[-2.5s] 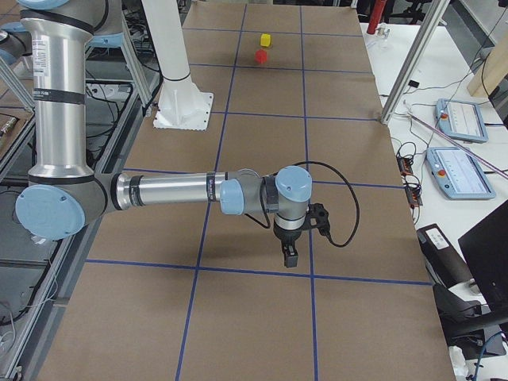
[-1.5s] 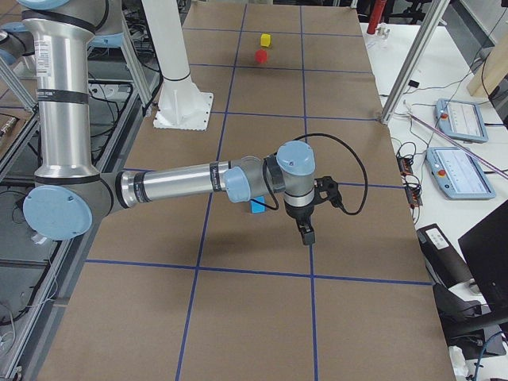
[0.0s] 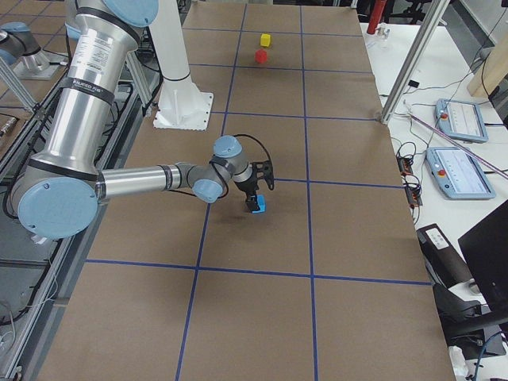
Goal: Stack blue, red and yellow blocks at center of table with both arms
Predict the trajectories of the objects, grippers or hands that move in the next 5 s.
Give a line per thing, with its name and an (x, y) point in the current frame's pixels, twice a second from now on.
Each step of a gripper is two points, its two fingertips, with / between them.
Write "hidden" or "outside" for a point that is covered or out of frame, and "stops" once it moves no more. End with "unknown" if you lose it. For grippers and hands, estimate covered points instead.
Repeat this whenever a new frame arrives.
blue block: (257, 204) (257, 204) (258, 200) (270, 167) (283, 134) (290, 112) (284, 112) (279, 111) stops
robot's left gripper: outside outside outside outside outside outside outside outside (305, 18)/(299, 24) (286, 41)/(278, 46) (273, 51)/(265, 56)
robot's right gripper: (257, 191)/(258, 210) (256, 193)/(258, 211) (256, 197)/(258, 207) (283, 163)/(284, 173) (298, 120)/(298, 128) (286, 108)/(285, 115) (278, 107)/(276, 115) (301, 103)/(299, 115) (337, 130)/(342, 147) (333, 186)/(344, 208) (322, 205)/(334, 230)

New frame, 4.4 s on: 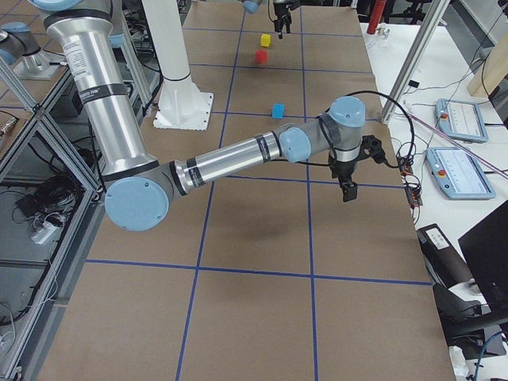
red block: (261, 56) (261, 56) (261, 56) (263, 55) (270, 49) (275, 58) (278, 76) (281, 93) (280, 101) stops
robot's left gripper: (289, 38)/(282, 43) (275, 51)/(267, 55) (267, 54)/(258, 58) (265, 57)/(258, 61) (270, 51)/(264, 53) (287, 50)/(283, 54) (286, 70)/(286, 75) (282, 91)/(282, 97) (283, 99)/(281, 106) stops
robot's right gripper: (336, 177)/(346, 198) (323, 205)/(335, 229) (322, 207)/(334, 231) (322, 207)/(334, 232) (320, 211)/(331, 236) (308, 224)/(317, 250) stops

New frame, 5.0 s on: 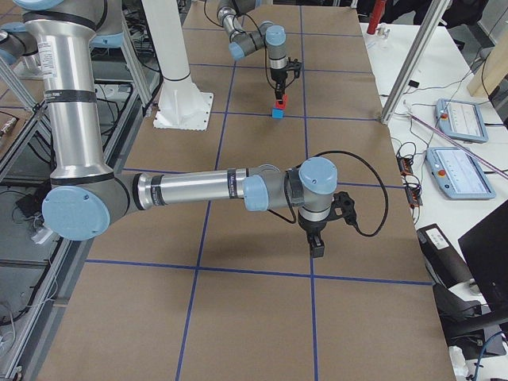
robot's left gripper: (282, 100)/(280, 106) (282, 100)/(280, 107) (281, 101)/(279, 107) (280, 101)/(278, 107) (280, 101)/(278, 107) (280, 100)/(278, 107) (281, 81)/(277, 90) (288, 41)/(281, 49) (280, 18)/(275, 25) (273, 20)/(270, 26) (269, 28)/(266, 34)

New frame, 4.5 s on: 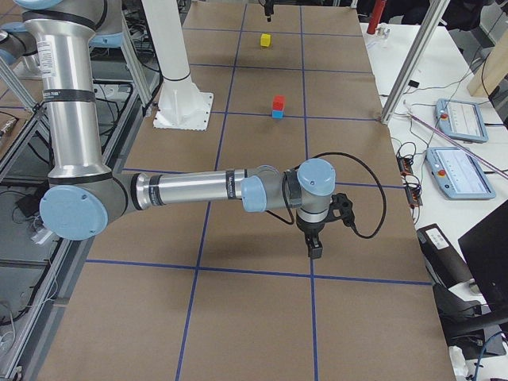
yellow block: (265, 40) (265, 40) (265, 40) (265, 40) (265, 40) (266, 41) (276, 46) (286, 50) (296, 55) (288, 71) (280, 86)
robot's left gripper: (273, 20)/(270, 26) (268, 29)/(266, 35) (267, 35)/(264, 42) (266, 40)/(262, 46) (266, 42)/(261, 48) (266, 45)/(262, 48) (278, 48)/(275, 51) (294, 52)/(291, 56) (292, 61)/(290, 65) (280, 78)/(279, 84) (279, 86)/(277, 92)

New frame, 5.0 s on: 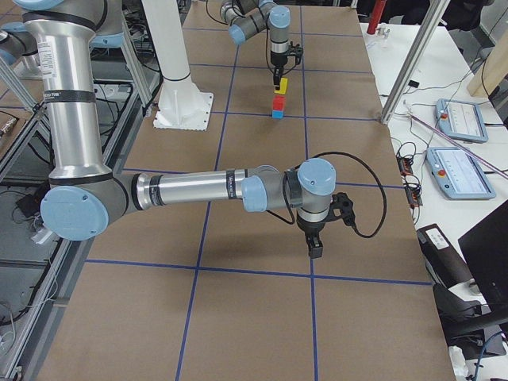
robot's left gripper: (279, 86)/(277, 92) (279, 89)/(277, 96) (279, 92)/(277, 99) (278, 93)/(275, 100) (278, 93)/(275, 100) (278, 93)/(275, 100) (280, 88)/(275, 98) (293, 56)/(288, 65) (308, 6)/(301, 15) outside outside
robot's right gripper: (305, 227)/(313, 253) (306, 226)/(314, 253) (306, 226)/(314, 252) (307, 226)/(315, 252) (307, 226)/(315, 252) (307, 226)/(315, 252) (307, 226)/(314, 252) (307, 227)/(315, 254) (307, 235)/(313, 264) (293, 250)/(299, 281) (290, 257)/(295, 287)

